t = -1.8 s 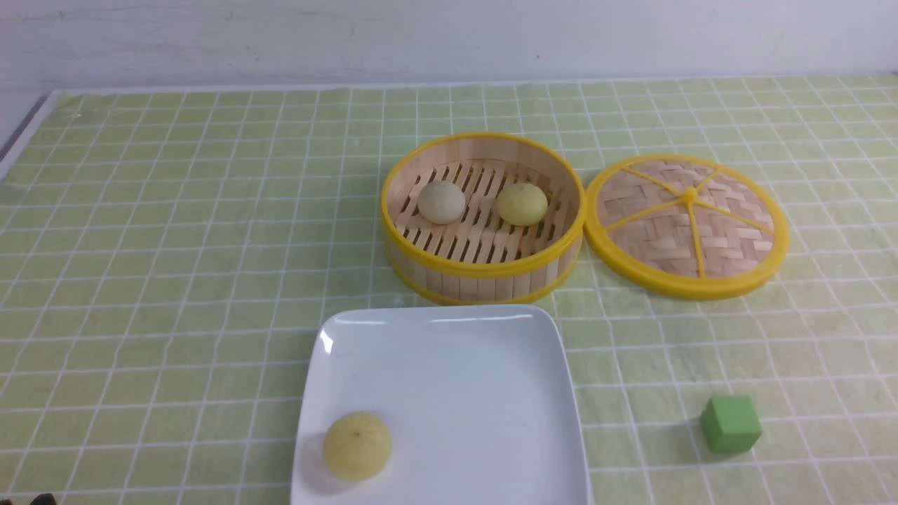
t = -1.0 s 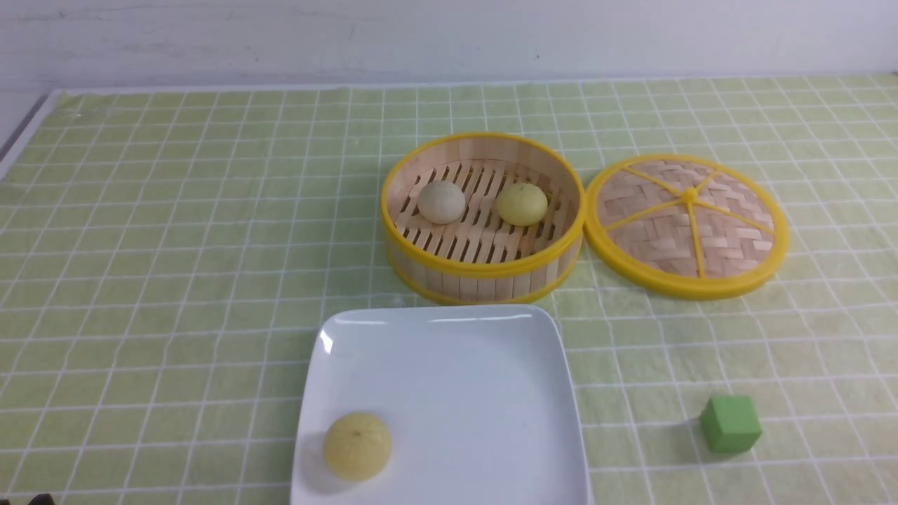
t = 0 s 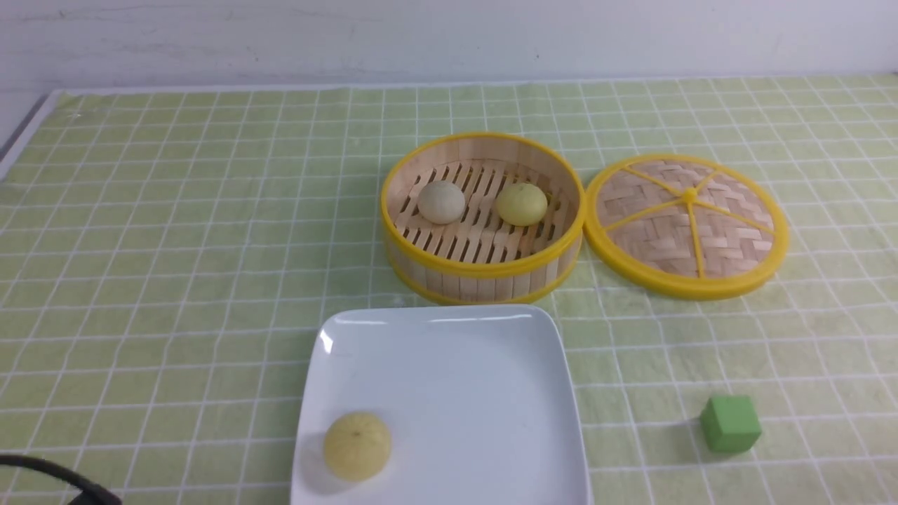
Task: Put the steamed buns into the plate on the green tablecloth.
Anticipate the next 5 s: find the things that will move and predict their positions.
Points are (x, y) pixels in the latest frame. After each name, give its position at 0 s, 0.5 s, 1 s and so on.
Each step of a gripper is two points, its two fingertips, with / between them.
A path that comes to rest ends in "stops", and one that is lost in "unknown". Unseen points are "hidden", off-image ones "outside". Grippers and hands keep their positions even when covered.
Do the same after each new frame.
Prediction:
yellow steamed bun: (522, 203) (522, 203) (522, 203) (522, 203) (523, 204) (529, 205) (537, 366) (526, 411) stops
robot's left gripper: outside/(94, 504) (83, 452)/(79, 429) (92, 494)/(92, 493) (141, 475)/(143, 475) (135, 463)/(165, 456) (133, 461)/(168, 453) (133, 456)/(168, 448) (135, 435)/(169, 427) (202, 318)/(203, 317) (402, 210)/(417, 206) (433, 181)/(466, 181)
robot's right gripper: outside outside outside (630, 261)/(640, 260) (529, 186)/(557, 174) (534, 199)/(538, 197) (535, 349)/(537, 348) (509, 361)/(548, 342) (754, 275)/(754, 275) (806, 411)/(806, 411) (773, 384)/(773, 384)

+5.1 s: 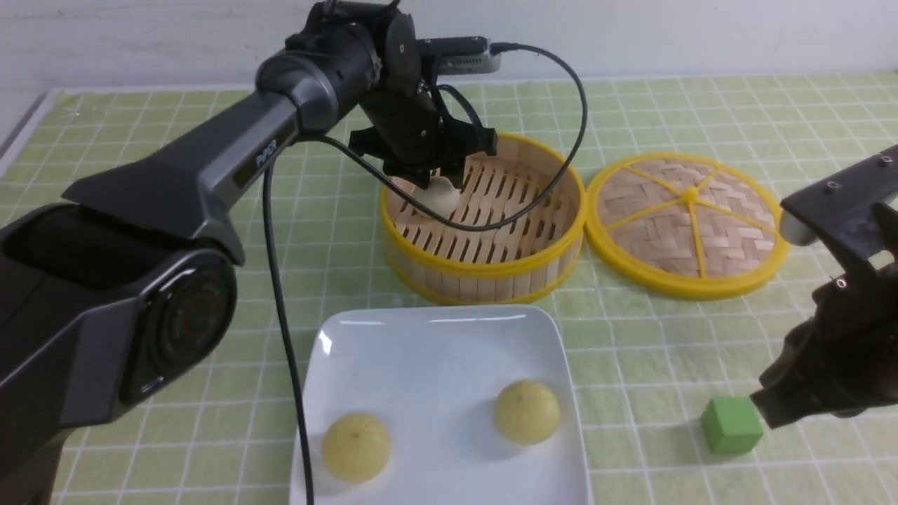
white steamed bun: (438, 196) (413, 251) (387, 306) (387, 372) (393, 390) stops
robot's left gripper: (432, 181)/(463, 182) (431, 196)/(433, 196) (380, 287)/(383, 288) (377, 357)/(394, 362) (366, 344)/(414, 357) (376, 346)/(404, 353) (384, 339)/(409, 344) (383, 277)/(383, 277) (180, 158)/(180, 158) outside outside
robot's right gripper: (770, 386)/(771, 385) (766, 386)/(768, 385) (769, 392)/(772, 390) (875, 435)/(878, 432) outside outside outside outside outside outside outside

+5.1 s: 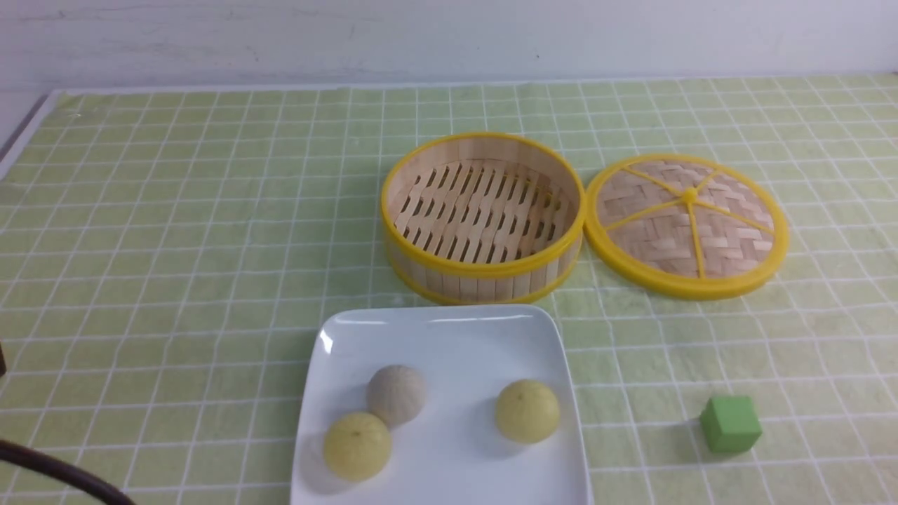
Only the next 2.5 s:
robot's left gripper: outside (116, 435)/(121, 436) outside outside stops

